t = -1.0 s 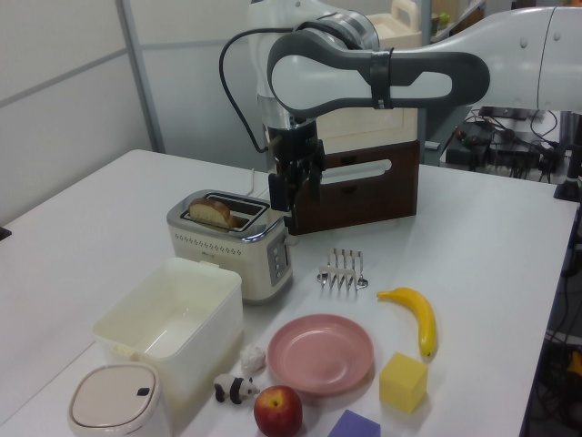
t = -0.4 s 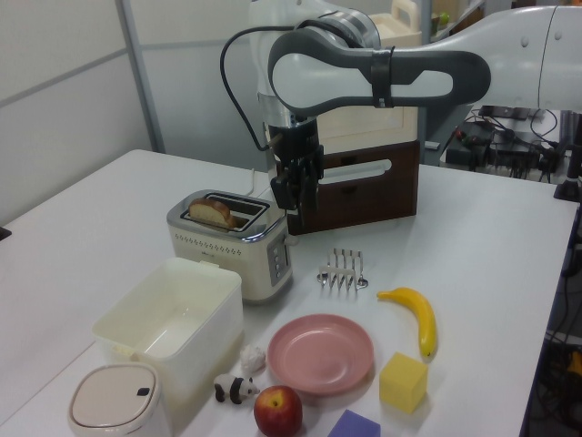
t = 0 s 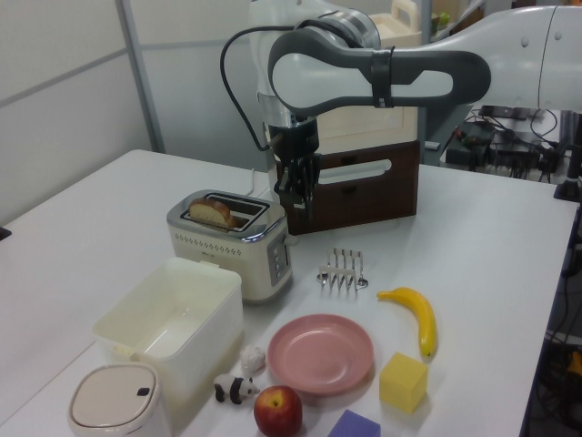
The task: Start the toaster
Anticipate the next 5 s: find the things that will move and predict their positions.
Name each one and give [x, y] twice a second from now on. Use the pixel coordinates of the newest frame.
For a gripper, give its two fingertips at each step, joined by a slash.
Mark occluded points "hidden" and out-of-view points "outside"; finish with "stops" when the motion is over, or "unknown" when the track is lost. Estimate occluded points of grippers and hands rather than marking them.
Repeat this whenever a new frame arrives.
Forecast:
slice of bread: [212, 218] [212, 218] [212, 218] [212, 218] [212, 218] [212, 218] [214, 222] [218, 230] [218, 230] [218, 229] [216, 221]
toaster lever: [292, 240] [292, 240] [292, 240] [292, 240] [292, 240] [292, 241] [292, 247] [294, 264] [294, 264] [294, 262] [293, 251]
gripper: [304, 217]/[304, 217] [299, 211]/[299, 211] [304, 202]/[303, 202] [312, 203]/[312, 203] [307, 221]/[306, 221] [294, 231]/[294, 231] [290, 243]/[290, 243] [294, 261]/[294, 261] [294, 262]/[294, 262] [293, 260]/[293, 260] [292, 252]/[292, 252]

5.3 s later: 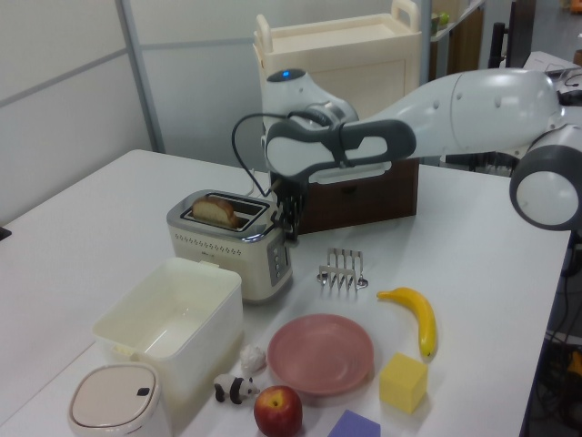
gripper: [291, 238]/[291, 238] [296, 218]/[296, 219] [295, 204]/[294, 204] [291, 203]/[291, 203] [289, 199]/[289, 200] [289, 197]/[289, 197] [296, 204]/[296, 204] [310, 192]/[310, 192] [328, 184]/[328, 184] [335, 179]/[332, 183] [343, 163]/[323, 187]

